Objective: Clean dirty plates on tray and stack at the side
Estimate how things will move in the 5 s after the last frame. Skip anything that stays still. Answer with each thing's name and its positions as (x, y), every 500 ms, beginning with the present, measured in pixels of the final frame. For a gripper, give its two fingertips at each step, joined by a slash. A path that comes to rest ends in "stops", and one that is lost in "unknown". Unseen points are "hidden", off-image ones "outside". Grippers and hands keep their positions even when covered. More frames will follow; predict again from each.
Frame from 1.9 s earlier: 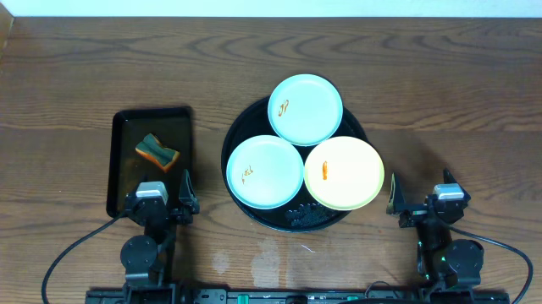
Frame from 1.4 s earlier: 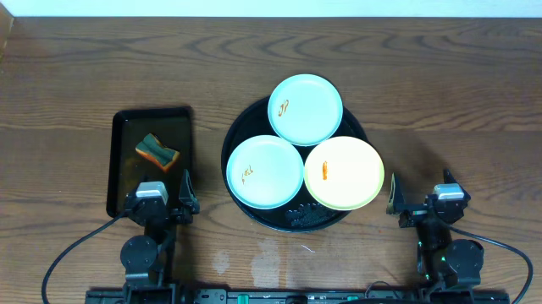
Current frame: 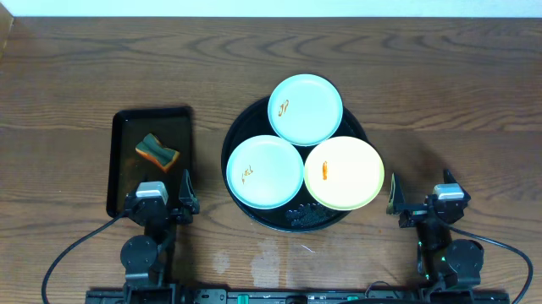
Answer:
robot's left gripper: (149, 174)/(185, 172) (149, 174)/(185, 172) (149, 174)/(185, 172) (149, 174)/(185, 172) (149, 174)/(185, 172) (149, 174)/(185, 172) (166, 166)/(200, 169) (151, 151)/(194, 162) (146, 108)/(187, 111) (116, 123)/(149, 104) (124, 153)/(148, 123)

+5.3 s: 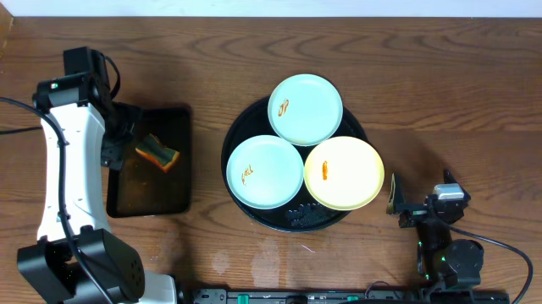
orange and green sponge: (158, 153) (158, 153) (158, 153) (158, 153) (158, 154) (156, 155) (151, 154) (151, 164) stops
robot's left gripper: (117, 160)/(130, 127) (132, 155)/(151, 127) (152, 168)/(173, 146) (154, 165)/(173, 147) (155, 163)/(168, 150) (159, 165)/(161, 163) (143, 146)/(153, 138) (146, 172)/(167, 156) (145, 164)/(155, 156) (140, 171)/(163, 154) (156, 169)/(158, 168)

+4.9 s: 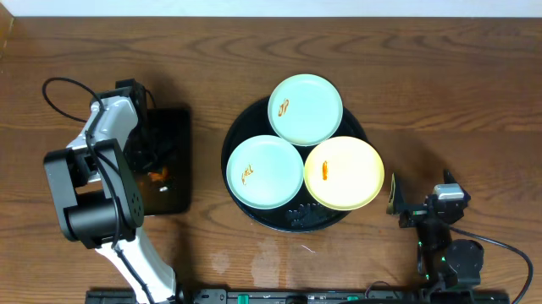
orange and green sponge: (152, 162) (151, 160) (151, 159) (151, 160) (151, 159) (145, 146) (136, 120) (158, 127) (163, 141) (157, 129) (151, 117)
robot's left gripper: (156, 170)/(158, 169) (141, 159)/(162, 143) (139, 161)/(159, 147) (142, 175)/(164, 160) (149, 165)/(158, 159) (143, 146)/(144, 145) (141, 130)/(142, 129) (158, 129)/(159, 127) (162, 141)/(163, 140) (166, 127)/(166, 126) (152, 116)/(153, 114)

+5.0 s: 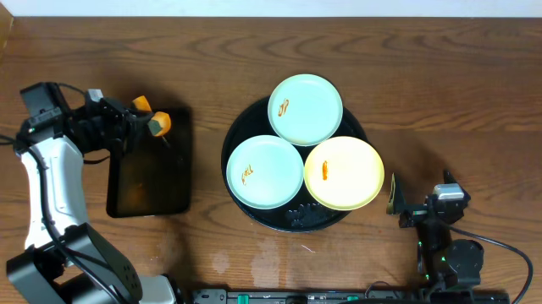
orange and green sponge: (151, 117) (150, 117) (141, 122) (138, 110) (156, 146) (139, 122) (135, 121) (140, 124) (152, 140) (145, 128) (145, 123)
robot's left gripper: (152, 116)/(153, 114) (151, 116)/(151, 114) (143, 124)/(143, 123) (143, 117)/(144, 115) (155, 151)/(156, 150) (125, 112)/(126, 110) (139, 139)/(140, 137) (154, 150)/(156, 149) (136, 117)/(138, 116) (143, 126)/(144, 125) (142, 116)/(143, 115)
robot's right gripper: (395, 174)/(442, 170) (395, 174)/(442, 170) (395, 174)/(442, 170) (395, 174)/(442, 170) (395, 174)/(442, 170) (395, 174)/(442, 170) (395, 174)/(442, 170) (395, 174)/(442, 170) (399, 168)/(449, 164) (402, 152)/(460, 138) (368, 88)/(412, 61)

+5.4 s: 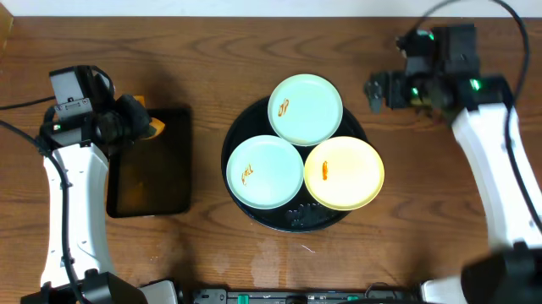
orange and green sponge: (145, 118) (145, 119) (145, 119) (148, 123) (147, 124) (147, 124) (147, 124) (147, 122) (164, 123) (216, 142) (257, 157)
robot's left gripper: (142, 118)/(143, 117) (142, 119)/(144, 118) (143, 120)/(144, 119) (146, 123)/(147, 122) (145, 124)/(146, 123) (144, 124)/(146, 123) (144, 124)/(146, 123) (144, 123)/(145, 121) (158, 126)/(159, 125) (226, 129)/(228, 128) (258, 159)/(259, 158)
robot's right gripper: (363, 85)/(405, 82) (331, 95)/(353, 94) (325, 110)/(350, 110) (316, 112)/(343, 104) (283, 158)/(305, 144) (288, 162)/(304, 153) (289, 166)/(302, 159) (297, 161)/(298, 161) (296, 160)/(296, 160) (295, 157)/(295, 157) (295, 151)/(295, 151)

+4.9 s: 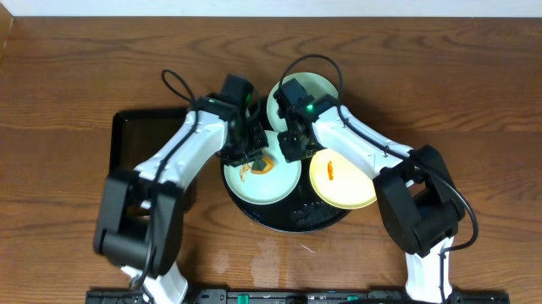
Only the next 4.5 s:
orange and green sponge: (257, 157) (256, 158) (249, 161) (244, 164) (258, 165) (234, 166) (196, 140) (168, 149) (159, 150) (146, 153)
light blue plate: (263, 167) (263, 167) (263, 167) (263, 167) (263, 167) (262, 168) (261, 171) (264, 156) (280, 121) (263, 114)
robot's left gripper: (258, 155)/(260, 154) (257, 154)/(259, 153) (248, 159)/(250, 159) (243, 162)/(245, 162) (261, 169)/(263, 168) (228, 170)/(230, 170) (197, 137)/(198, 136) (157, 150)/(158, 149) (154, 149)/(155, 148) (139, 154)/(141, 152)
robot's right gripper: (295, 153)/(295, 153) (295, 151)/(295, 151) (297, 157)/(297, 157) (297, 157)/(297, 157) (297, 157)/(297, 157) (296, 157)/(296, 157) (295, 158)/(295, 158) (292, 133)/(292, 133) (300, 87)/(300, 87) (275, 88)/(275, 88)

